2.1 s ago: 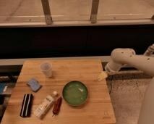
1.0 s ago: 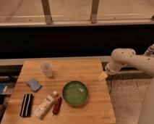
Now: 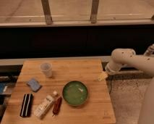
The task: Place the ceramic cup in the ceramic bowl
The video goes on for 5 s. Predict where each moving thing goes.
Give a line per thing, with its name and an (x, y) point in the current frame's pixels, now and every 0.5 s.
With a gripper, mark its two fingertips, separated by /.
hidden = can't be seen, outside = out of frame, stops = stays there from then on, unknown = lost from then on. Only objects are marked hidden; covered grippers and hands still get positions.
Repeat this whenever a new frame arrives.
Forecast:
robot's right gripper: (98, 80)/(109, 72) (96, 77)/(106, 68) (84, 72)/(94, 61) (70, 68)/(78, 57) (67, 68)/(75, 57) (67, 68)/(76, 57) (63, 66)/(72, 56) (57, 66)/(64, 55) (51, 65)/(57, 54) (49, 66)/(55, 55) (48, 66)/(53, 55)

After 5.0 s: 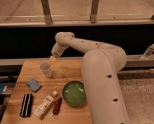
white cup: (46, 70) (47, 70) (47, 70) (47, 70) (47, 70) (47, 69) (48, 67) (55, 65) (63, 64) (68, 67) (71, 74)
robot's right gripper: (48, 66)/(53, 55) (47, 66)/(53, 55) (45, 66)/(51, 55) (44, 66)/(50, 56) (44, 68)/(49, 60) (46, 67)/(48, 64) (49, 63)/(49, 63) (54, 61)/(54, 60) (64, 60)/(65, 60) (70, 63)/(71, 62) (73, 71)/(73, 71)

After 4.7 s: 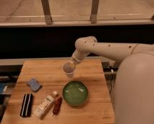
white cup: (69, 70) (72, 77) (74, 82) (74, 84) (75, 84) (76, 85) (77, 88) (76, 89) stops
robot's right gripper: (71, 66)/(72, 66) (74, 74)/(75, 73) (77, 79)/(77, 78) (78, 81)/(78, 81) (77, 81)/(78, 81) (78, 82)/(78, 81) (80, 84)/(80, 84) (78, 86)/(80, 85) (78, 86)/(79, 85) (77, 87)/(81, 84) (73, 89)/(84, 81)

